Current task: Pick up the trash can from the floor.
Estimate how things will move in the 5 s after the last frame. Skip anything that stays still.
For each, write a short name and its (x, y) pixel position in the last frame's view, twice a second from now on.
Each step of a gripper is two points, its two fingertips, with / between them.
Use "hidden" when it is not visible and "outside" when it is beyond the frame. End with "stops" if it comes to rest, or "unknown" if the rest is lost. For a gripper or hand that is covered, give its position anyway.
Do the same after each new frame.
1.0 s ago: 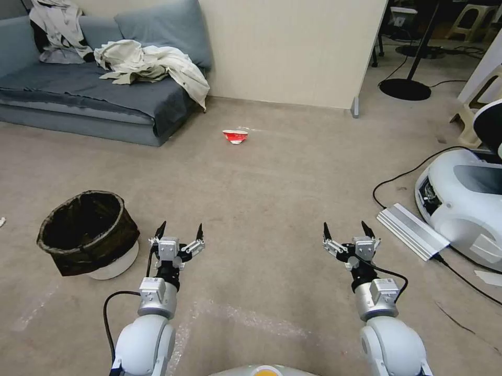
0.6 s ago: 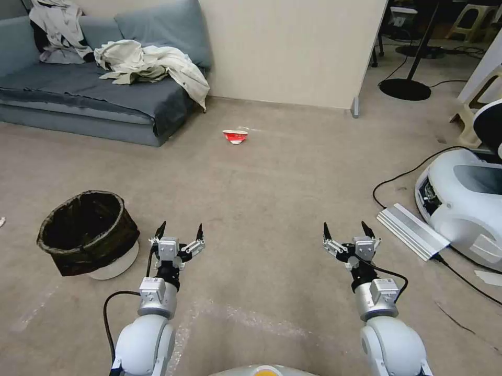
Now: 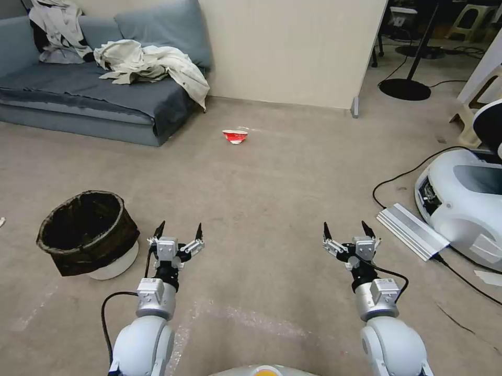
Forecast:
trash can with black liner: (89, 234) (89, 234) (89, 234) (91, 233) (107, 226) (148, 209) (183, 199) (181, 205) (176, 221) (171, 240) (166, 253)
robot's left gripper: (167, 222)/(202, 224) (151, 216)/(192, 215) (133, 208)/(180, 206) (127, 216)/(175, 213) (128, 218)/(175, 214) (128, 218)/(175, 215) (125, 214)/(173, 211) (123, 215)/(172, 210) (122, 215)/(170, 210) (116, 216)/(165, 211) (89, 211)/(139, 204)
robot's right gripper: (362, 220)/(325, 221) (385, 202)/(341, 201) (409, 193)/(357, 189) (407, 199)/(357, 194) (407, 199)/(357, 194) (408, 198)/(357, 194) (408, 199)/(357, 194) (406, 199)/(356, 195) (405, 200)/(355, 195) (405, 199)/(355, 195) (408, 196)/(357, 192)

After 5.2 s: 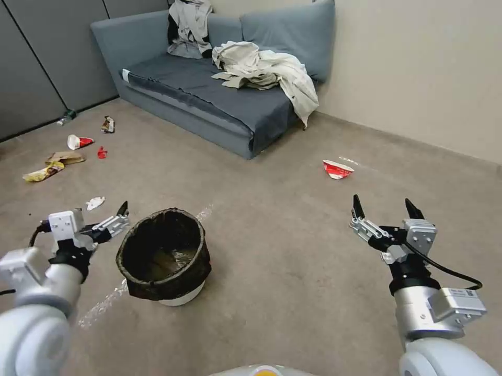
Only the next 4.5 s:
trash can with black liner: (164, 256) (164, 256) (164, 256) (164, 256) (164, 256) (164, 256) (165, 256) (166, 248) (176, 230) (182, 217)
robot's left gripper: (80, 209)/(127, 201) (79, 228)/(119, 215) (95, 239)/(131, 227) (102, 249)/(136, 238) (107, 255)/(141, 244) (116, 255)/(137, 248) (126, 252)/(129, 250) (123, 247)/(125, 246) (140, 218)/(141, 218) (137, 201)/(139, 200)
robot's right gripper: (407, 197)/(356, 193) (399, 201)/(349, 199) (391, 205)/(342, 204) (384, 206)/(337, 206) (379, 207)/(331, 208) (372, 208)/(325, 210) (372, 207)/(325, 209) (373, 207)/(326, 209) (372, 207)/(326, 209) (377, 206)/(329, 208)

